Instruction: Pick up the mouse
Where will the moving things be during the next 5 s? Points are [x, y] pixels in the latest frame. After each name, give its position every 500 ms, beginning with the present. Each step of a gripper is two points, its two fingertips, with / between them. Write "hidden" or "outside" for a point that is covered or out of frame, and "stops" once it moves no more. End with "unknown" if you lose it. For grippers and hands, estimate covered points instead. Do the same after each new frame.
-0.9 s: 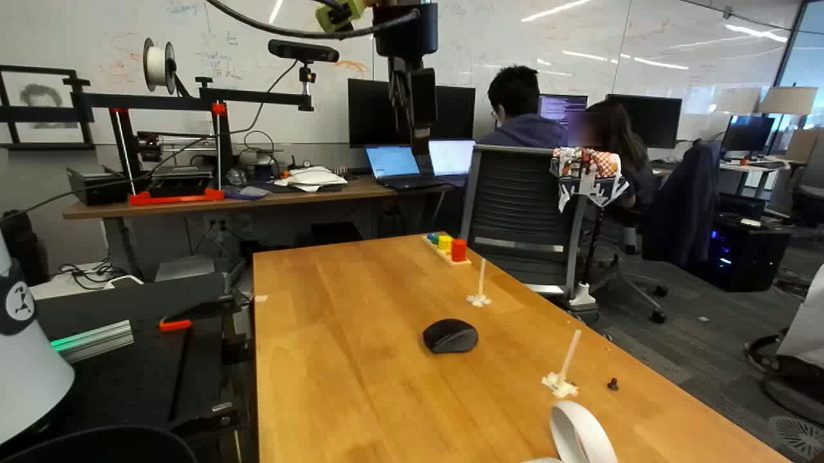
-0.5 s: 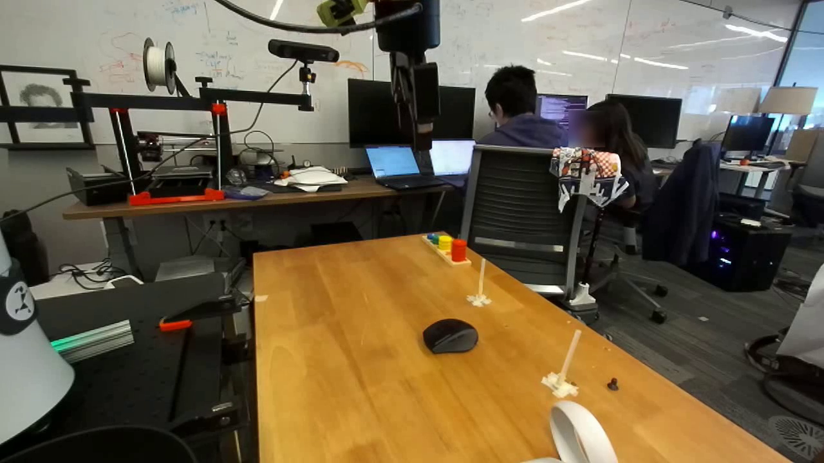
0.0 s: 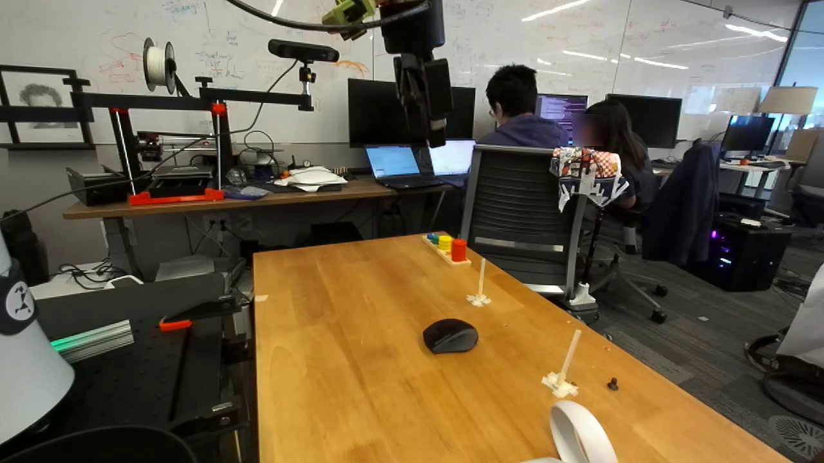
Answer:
gripper: [438, 147]/[417, 133] [462, 166]/[435, 157] [458, 212]/[442, 205] [454, 240]/[452, 240] [451, 272]/[449, 271] [451, 300]/[449, 299] [448, 322]/[447, 321] [442, 331]/[441, 330] [440, 337]/[439, 337] [443, 337]/[442, 336] [455, 288]/[454, 288]

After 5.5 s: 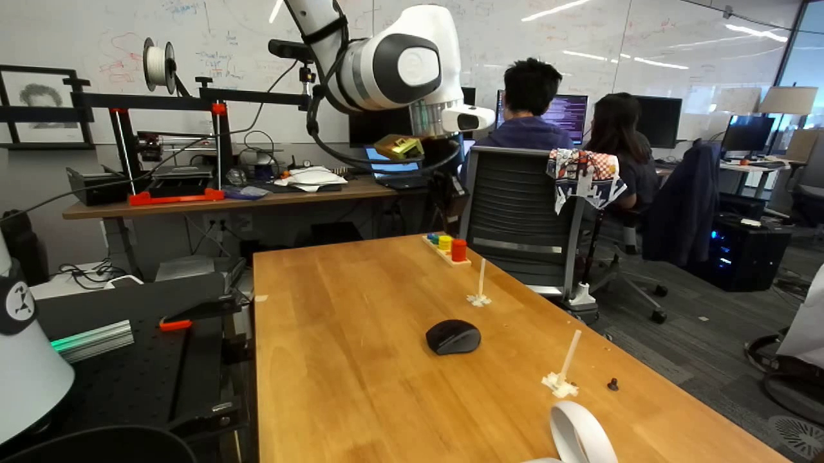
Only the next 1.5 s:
gripper: [452, 233]/[451, 232] [451, 204]/[450, 203] [452, 188]/[449, 187] [452, 186]/[436, 179]

